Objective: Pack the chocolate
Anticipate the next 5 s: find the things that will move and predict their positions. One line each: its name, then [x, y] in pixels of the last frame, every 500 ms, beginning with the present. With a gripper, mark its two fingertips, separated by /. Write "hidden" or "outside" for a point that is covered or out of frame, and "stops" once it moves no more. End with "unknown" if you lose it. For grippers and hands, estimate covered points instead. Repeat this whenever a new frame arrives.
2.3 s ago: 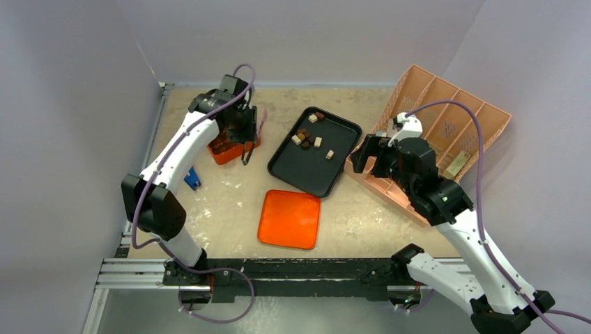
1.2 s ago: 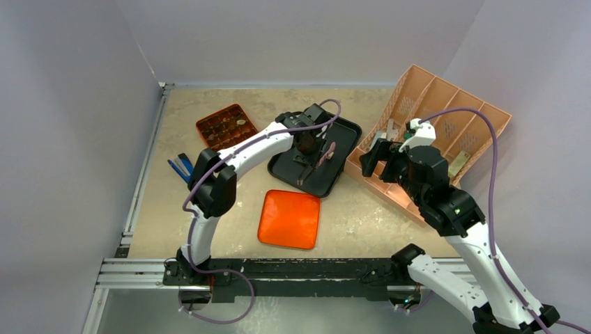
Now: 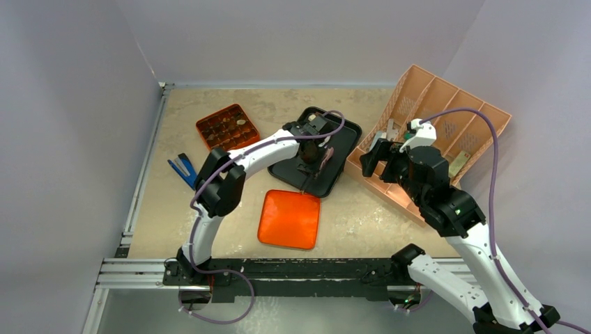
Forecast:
pink-tipped tongs: [316, 168] [313, 163] [300, 158] [294, 160] [296, 166] [297, 171] [294, 170] [286, 161] [284, 159] [285, 162] [286, 164]
robot's left gripper: [311, 175]/[316, 177] [308, 169]/[313, 170] [279, 150]/[284, 151] [288, 166]/[296, 168] [290, 176]/[298, 179] [291, 179]/[297, 181] [290, 178]/[296, 179] [287, 167]/[292, 168] [282, 163]/[289, 164] [281, 172]/[289, 173] [282, 173]/[290, 175]

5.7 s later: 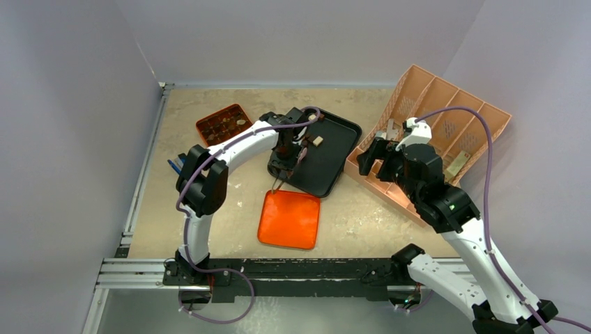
pink-tipped tongs: [288, 168] [286, 163] [275, 150] [245, 140] [241, 140] [242, 140] [245, 139] [260, 134] [294, 144] [306, 150] [310, 152]
robot's left gripper: [280, 173]/[289, 176] [281, 174]/[287, 176] [272, 154]/[278, 155] [242, 144]/[248, 144] [241, 147]/[246, 147] [240, 148]/[248, 148] [239, 146]/[248, 145] [257, 140]/[266, 140] [289, 151]/[297, 152] [303, 153]/[311, 154] [305, 158]/[313, 159]

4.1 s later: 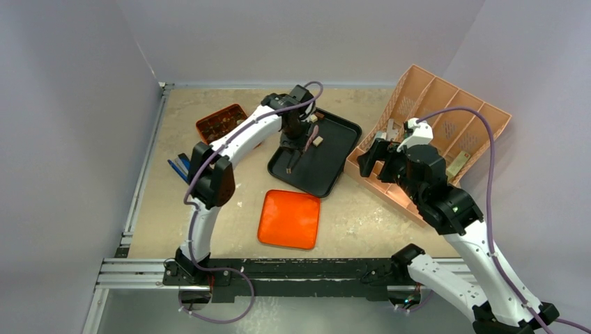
pink-tipped tongs: [301, 148] [308, 151] [310, 153] [312, 155] [313, 158] [300, 149] [278, 138] [239, 142] [232, 146] [234, 148] [235, 142]
robot's left gripper: [295, 153]/[303, 155] [304, 154]/[311, 156] [306, 159]/[314, 161] [310, 165]/[318, 166] [308, 164]/[314, 166] [305, 160]/[310, 161] [275, 144]/[281, 144] [236, 148]/[241, 147] [232, 151]/[237, 151] [231, 154]/[238, 153] [230, 148]/[239, 147]

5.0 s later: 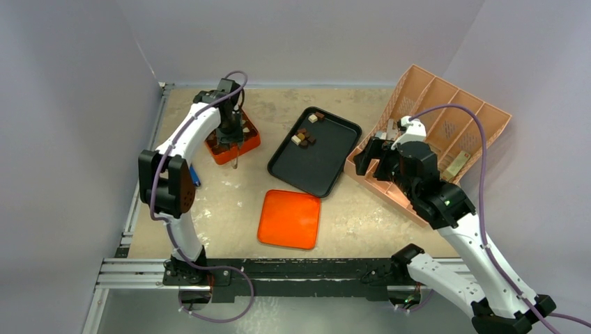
pink-tipped tongs: [235, 141] [261, 145] [286, 149] [294, 150] stops
robot's left gripper: [231, 148]/[239, 147] [255, 147]/[264, 147] [279, 154]/[288, 156] [288, 157]/[296, 158] stops

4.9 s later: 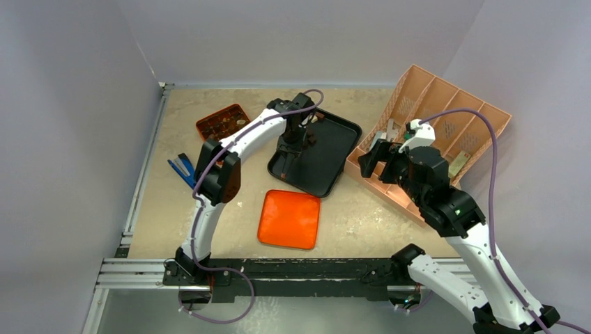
pink-tipped tongs: [294, 151] [294, 150] [294, 149] [274, 137] [232, 145] [226, 150] [223, 154] [236, 149] [263, 146] [282, 152] [287, 155]
robot's left gripper: [288, 157]/[294, 158] [288, 156]/[294, 158] [289, 153]/[294, 154] [271, 143]/[276, 143] [230, 150]/[236, 149] [222, 160]/[228, 159] [222, 161]/[230, 160] [223, 153]/[231, 152] [261, 151]/[269, 152] [276, 161]/[285, 162] [279, 161]/[287, 163]

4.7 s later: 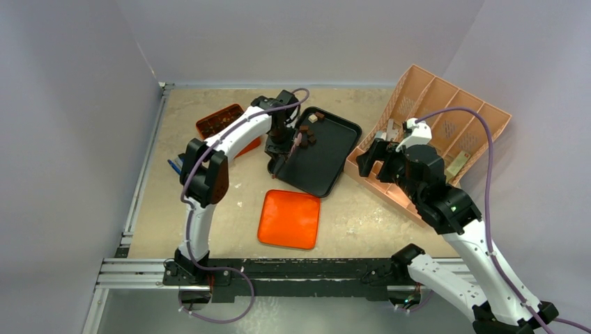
pink-tipped tongs: [286, 154] [288, 155] [290, 153] [291, 152] [292, 150] [291, 150] [281, 147] [256, 145] [224, 150] [212, 155] [215, 155]
robot's left gripper: [279, 160]/[287, 161] [280, 161]/[288, 162] [281, 159]/[290, 161] [283, 156]/[291, 158] [284, 154]/[292, 156] [283, 156]/[289, 158] [277, 152]/[283, 153] [257, 150]/[264, 150] [211, 154]/[219, 153] [211, 160]/[218, 159] [212, 163]/[220, 161]

